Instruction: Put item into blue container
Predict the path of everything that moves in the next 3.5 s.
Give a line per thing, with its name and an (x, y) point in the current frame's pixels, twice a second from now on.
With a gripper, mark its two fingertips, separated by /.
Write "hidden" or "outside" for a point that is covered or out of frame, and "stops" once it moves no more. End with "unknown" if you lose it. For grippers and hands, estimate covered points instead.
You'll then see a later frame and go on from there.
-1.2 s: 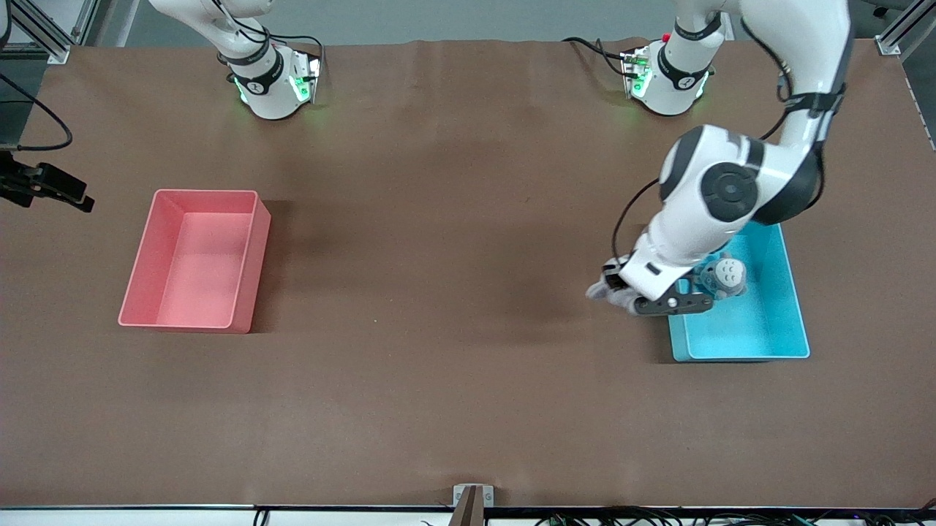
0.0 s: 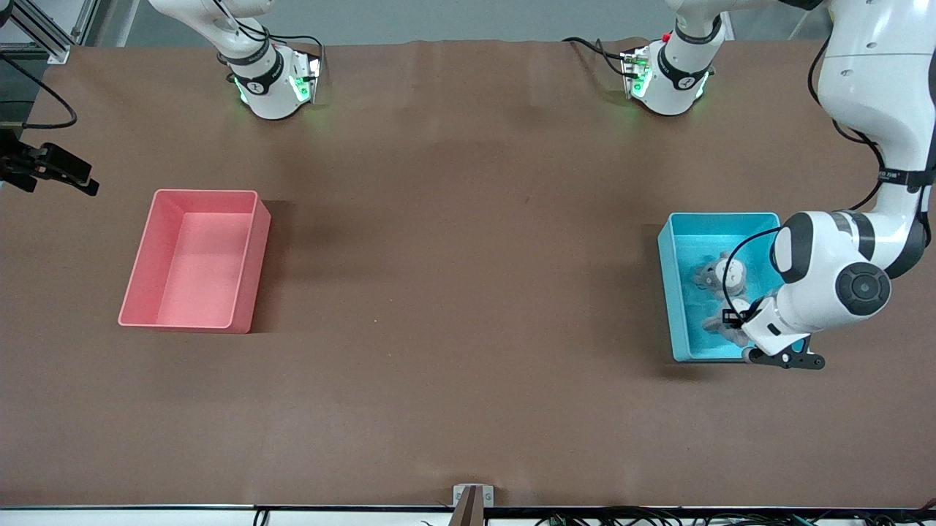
robot's left gripper: (731, 327)/(744, 328) (721, 327)/(737, 329) (736, 313)/(782, 316) (787, 251)/(843, 252) (817, 206)/(880, 207) (817, 201)/(881, 202) (823, 218)/(887, 219) (813, 217)/(877, 220)

